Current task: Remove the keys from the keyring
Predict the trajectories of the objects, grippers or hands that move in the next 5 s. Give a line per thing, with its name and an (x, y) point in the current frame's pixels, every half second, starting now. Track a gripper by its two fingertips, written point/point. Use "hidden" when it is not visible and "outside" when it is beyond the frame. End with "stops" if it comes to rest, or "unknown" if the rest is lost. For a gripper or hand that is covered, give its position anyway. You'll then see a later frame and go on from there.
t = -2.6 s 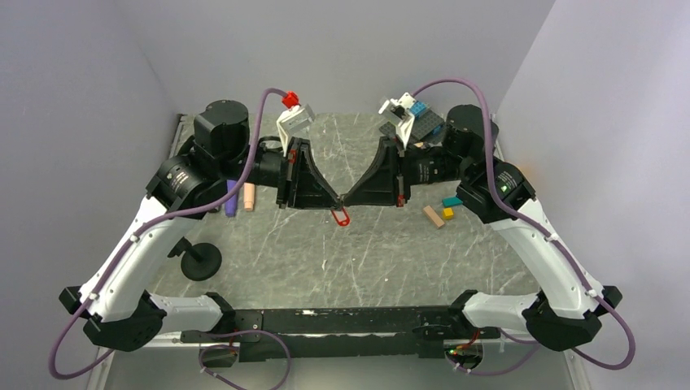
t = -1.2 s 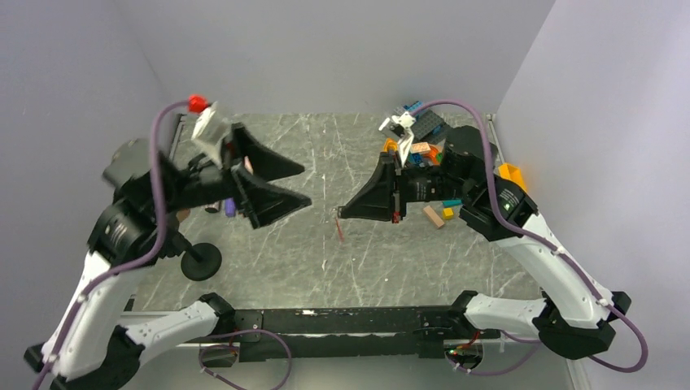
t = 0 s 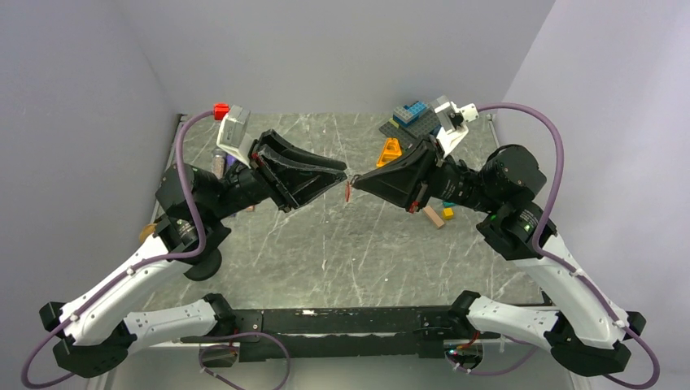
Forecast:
red key tag: (347, 192) (350, 195) (349, 192) (349, 206) (349, 224) (349, 238) (348, 233) (351, 219) (354, 193) (356, 177) (351, 193)
silver key with ring: (357, 180) (357, 180) (357, 180) (358, 195) (358, 213) (359, 228) (358, 224) (360, 207) (359, 182) (359, 164) hidden
robot's left gripper: (344, 164)/(345, 171) (350, 169)/(351, 175) (356, 173)/(356, 173) (363, 185)/(363, 185) (361, 211)/(361, 211) (360, 228)/(360, 228) (359, 225)/(359, 225) (363, 203)/(363, 203) (364, 181)/(364, 181) (368, 158)/(368, 158) (368, 192)/(368, 192)
robot's right gripper: (356, 179)/(356, 179) (357, 179)/(357, 179) (357, 179)/(357, 179) (359, 188)/(359, 187) (358, 211)/(358, 211) (357, 225)/(357, 225) (356, 223)/(356, 223) (357, 203)/(357, 203) (357, 180)/(357, 180) (358, 162)/(358, 161) (349, 197)/(349, 197)

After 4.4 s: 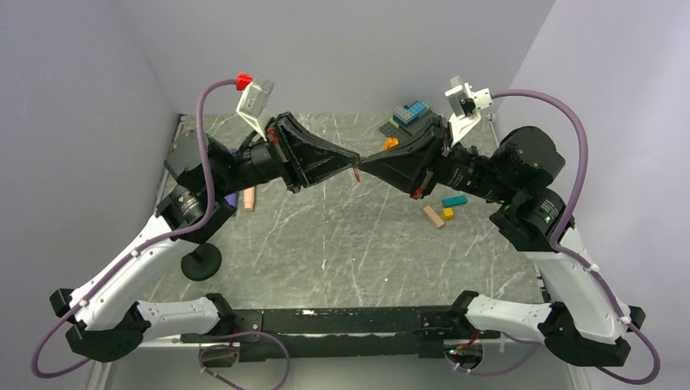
red key tag: (357, 173) (352, 189) (347, 206) hidden hidden hidden (347, 199) (334, 244) (325, 294) stops
silver key with ring: (359, 164) hidden hidden hidden hidden hidden (346, 166) (345, 170) (344, 175) (343, 179) (342, 182)
robot's left gripper: (363, 159)/(363, 159) (370, 185)/(370, 185) (362, 204)/(362, 204) (357, 193)/(357, 193) (354, 179)/(354, 179) (347, 181)/(347, 181) (348, 187)/(349, 187) (346, 185)/(346, 186) (344, 181)/(344, 183) (340, 176)/(341, 186) (338, 174)/(339, 187)
robot's right gripper: (356, 161)/(356, 161) (353, 190)/(353, 190) (347, 208)/(347, 208) (345, 200)/(345, 200) (344, 184)/(344, 184) (343, 170)/(343, 169) (346, 163)/(346, 163) (343, 170)/(343, 170) (342, 174)/(342, 174) (342, 176)/(342, 176) (341, 180)/(341, 180)

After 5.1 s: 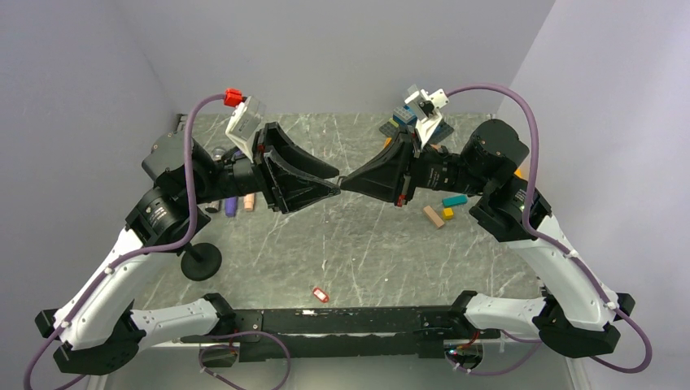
silver key with ring: (342, 183) (343, 186) (341, 186) (341, 185) (340, 183) (347, 180) (334, 181) hidden hidden hidden (290, 234)
robot's left gripper: (337, 171)/(339, 187) (336, 166)/(338, 184) (343, 172)/(343, 183) (343, 178)/(343, 178) (342, 176)/(342, 176) (342, 171)/(342, 171) (324, 170)/(324, 170) (310, 194)/(310, 194) (295, 221)/(295, 221) (285, 219)/(293, 217) (270, 200)/(295, 193)
robot's right gripper: (341, 181)/(341, 181) (341, 185)/(341, 185) (341, 185)/(341, 185) (341, 186)/(341, 186) (340, 184)/(340, 184) (339, 194)/(342, 166) (349, 187)/(363, 167) (347, 208)/(370, 202) (348, 226)/(372, 226) (342, 235)/(367, 236) (327, 251)/(350, 247)

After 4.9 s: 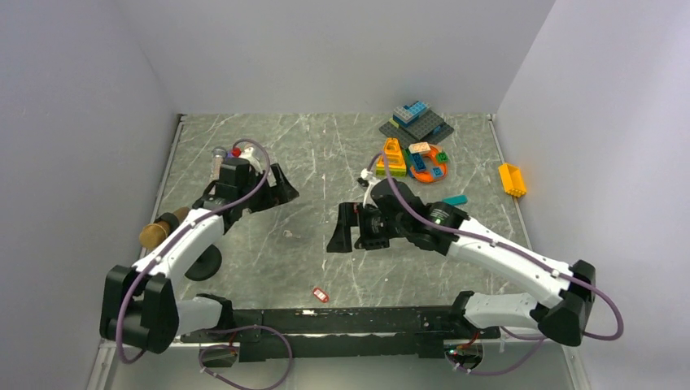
red key tag: (320, 294) (320, 294) (320, 294) (320, 295) (321, 293) (318, 266) (315, 237) (314, 226) stops
robot's left gripper: (272, 202)/(297, 194) (256, 205)/(282, 198) (243, 218)/(270, 211) (227, 216)/(256, 208) (224, 219)/(254, 211) (223, 221)/(253, 213) (220, 218)/(250, 210) (217, 221)/(248, 214) (220, 217)/(252, 213) (223, 224)/(255, 224) (229, 230)/(260, 232)
robot's right gripper: (328, 249)/(354, 246) (306, 274)/(328, 265) (310, 300)/(331, 284) (316, 303)/(332, 289) (317, 294)/(323, 289) (317, 289)/(322, 285) (314, 240)/(320, 238) (307, 229)/(327, 220) (320, 204)/(349, 193) (363, 205)/(395, 199) (380, 225)/(408, 229)

